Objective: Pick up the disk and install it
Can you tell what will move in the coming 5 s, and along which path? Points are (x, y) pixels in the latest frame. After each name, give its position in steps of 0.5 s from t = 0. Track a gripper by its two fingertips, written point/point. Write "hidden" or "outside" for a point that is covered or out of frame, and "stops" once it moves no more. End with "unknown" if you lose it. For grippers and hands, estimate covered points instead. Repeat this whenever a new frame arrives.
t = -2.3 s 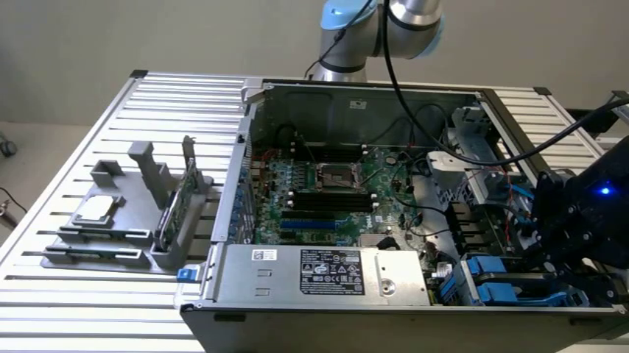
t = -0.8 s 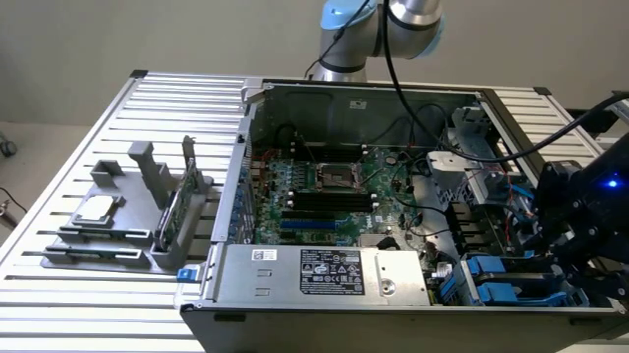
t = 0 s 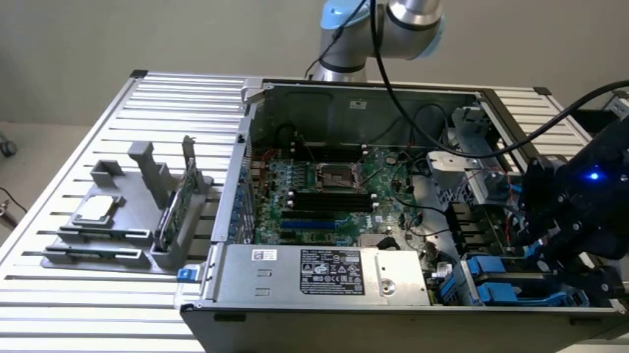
gripper: (527, 268)/(518, 249) (516, 265)/(508, 246) (513, 263)/(505, 244) (513, 263)/(504, 244) (513, 263)/(504, 244) (513, 262)/(505, 242) (519, 254)/(510, 235) (524, 248)/(515, 229) (528, 247)/(518, 228) (530, 243)/(520, 224) (532, 241)/(522, 223)

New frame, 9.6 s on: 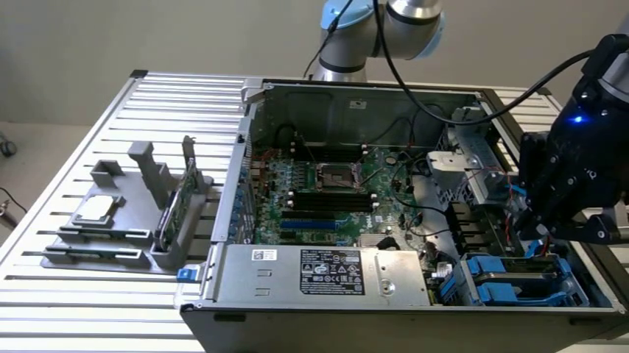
gripper: (528, 240)/(524, 234) (521, 241)/(518, 235) (520, 244)/(517, 239) (520, 250)/(517, 244) (523, 255)/(520, 249) (524, 258)/(521, 252) stops

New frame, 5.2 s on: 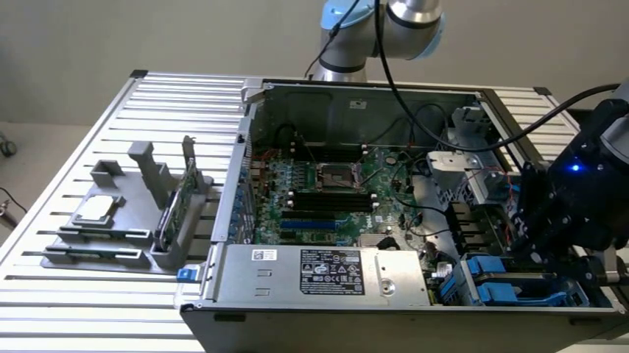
gripper: (523, 262)/(521, 256) (524, 263)/(521, 257) (524, 265)/(521, 259) (523, 267)/(521, 261) (523, 269)/(521, 263) (526, 271)/(520, 258) (524, 267)/(519, 254) (518, 264)/(513, 251) (513, 258)/(509, 247) (505, 249)/(504, 249) (503, 249)/(502, 249)

